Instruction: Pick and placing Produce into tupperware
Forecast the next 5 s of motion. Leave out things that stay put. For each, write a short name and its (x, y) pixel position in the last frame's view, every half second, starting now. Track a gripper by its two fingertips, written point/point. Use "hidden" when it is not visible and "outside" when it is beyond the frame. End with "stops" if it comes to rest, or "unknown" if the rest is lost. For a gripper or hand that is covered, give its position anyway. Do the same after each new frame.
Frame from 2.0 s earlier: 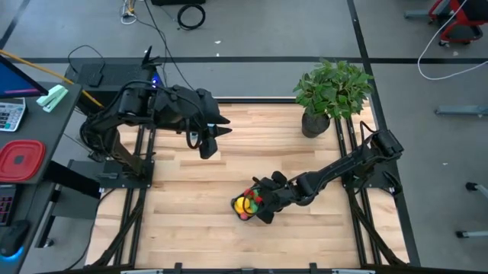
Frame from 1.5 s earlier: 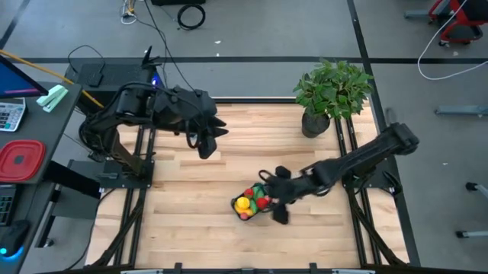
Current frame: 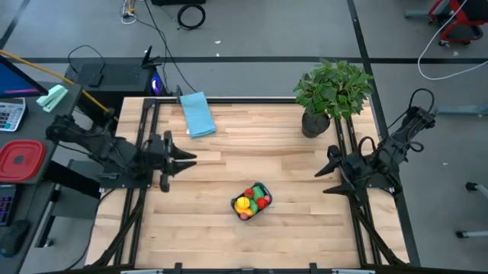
robot's left gripper: (197, 155)/(197, 161) (198, 142)/(199, 147) (209, 144)/(209, 149) (214, 135)/(214, 139) (214, 134)/(215, 139) (204, 140)/(205, 144) (194, 142)/(194, 147) (185, 137)/(186, 142) (189, 141)/(189, 145) (194, 149)/(194, 153) (194, 152)/(194, 155)
robot's right gripper: (321, 192)/(314, 176) (328, 177)/(321, 162) (315, 181)/(310, 168) (309, 175)/(306, 161) (307, 157)/(308, 144) (309, 160)/(308, 147) (308, 159)/(308, 146) (312, 159)/(311, 147) (306, 162)/(306, 150) stops

